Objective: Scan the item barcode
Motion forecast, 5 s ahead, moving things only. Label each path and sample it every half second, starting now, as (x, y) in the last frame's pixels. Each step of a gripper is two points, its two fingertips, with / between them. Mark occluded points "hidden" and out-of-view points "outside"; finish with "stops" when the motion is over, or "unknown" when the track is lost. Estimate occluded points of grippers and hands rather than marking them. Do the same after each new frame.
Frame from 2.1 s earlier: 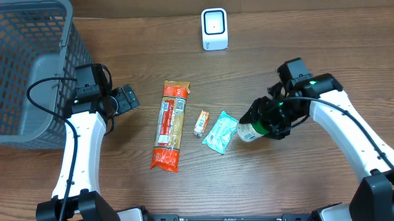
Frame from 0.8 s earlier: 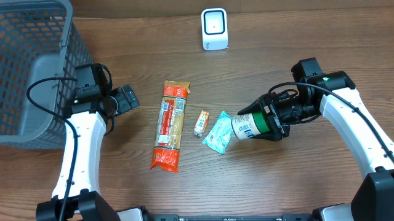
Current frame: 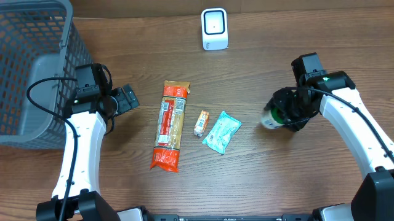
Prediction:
white jar with green lid: (273, 118) (281, 96) (253, 63) (225, 30) (207, 10) hidden (212, 1) (213, 1) (213, 1) hidden hidden
robot's right gripper: (266, 110)/(279, 124) (273, 90)/(291, 99) (279, 50)/(301, 55) (225, 33)/(245, 32) (200, 2)/outside outside outside outside (209, 0)/outside outside (288, 36)/(312, 36)

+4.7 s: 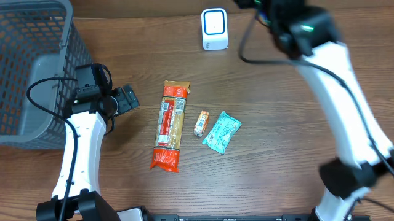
white jar with green lid: hidden (318, 79) (329, 101) stops
teal packet: (222, 133) (222, 133) (222, 133) (222, 133) (222, 133) (222, 133) (222, 133) (224, 131) (224, 131) (233, 133) (235, 134)
robot's right gripper: outside (305, 67)/(327, 69) (320, 99)/(338, 105) (318, 87)/(348, 97) (275, 87)/(303, 97) (231, 120)/(252, 121) (230, 128)/(252, 125) (234, 125)/(256, 124) (229, 125)/(251, 122) (243, 132)/(266, 130) (241, 129)/(266, 127)

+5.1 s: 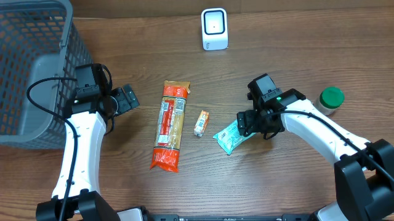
teal packet: (235, 134) (235, 134) (235, 134) (231, 135) (228, 136) (230, 134) (235, 126) (237, 130) (237, 132) (238, 133) (242, 129)
robot's right gripper: (240, 129)/(265, 126) (240, 125)/(259, 123) (242, 132)/(259, 129) (234, 135)/(253, 130) (236, 135)/(250, 131) (244, 134)/(245, 133) (251, 124)/(251, 124) (253, 126)/(253, 126) (254, 129)/(254, 129) (254, 130)/(255, 130) (259, 128)/(259, 128)

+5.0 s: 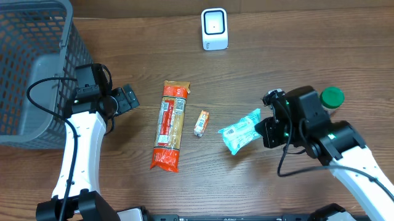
teal packet: (242, 131) (248, 98) (245, 47) (232, 24) (215, 11) (220, 8) (217, 13) (213, 18) (215, 18) (229, 13) (243, 51)
robot's right gripper: (258, 128)/(258, 128) (264, 96)/(264, 96) (266, 27)/(266, 27) (240, 15)/(240, 15) (219, 11)/(219, 11) (220, 8)/(220, 8) (218, 11)/(218, 11) (216, 17)/(216, 17) (216, 19)/(216, 19) (227, 9)/(227, 9) (253, 67)/(253, 67)

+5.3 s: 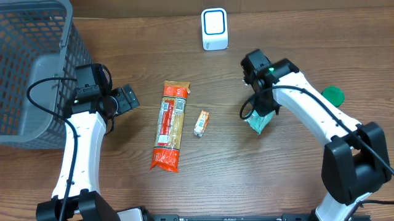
teal packet: (262, 117) (262, 117) (262, 117) (284, 129) (300, 135) (305, 135) (309, 134) stops
robot's right gripper: (270, 104)/(270, 104) (261, 100)/(278, 95) (250, 103)/(254, 104) (271, 122)/(276, 122) (277, 143)/(286, 142) (285, 136)/(294, 136) (284, 136)/(293, 136) (233, 131)/(242, 133) (206, 113)/(229, 119) (196, 115)/(216, 120) (190, 120)/(209, 124)

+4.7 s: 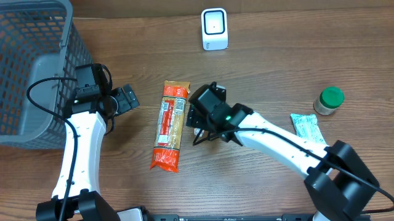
small orange and white packet: (201, 123) hidden hidden hidden hidden hidden (238, 131) stops
robot's right gripper: (190, 116)/(210, 120) (193, 122)/(207, 124) (223, 124)/(227, 125) (239, 124)/(243, 124) (241, 132)/(251, 131) (235, 135)/(250, 133) (241, 123)/(258, 121) (249, 127)/(255, 127) (241, 133)/(249, 131) (239, 135)/(248, 133) (240, 136)/(246, 134)

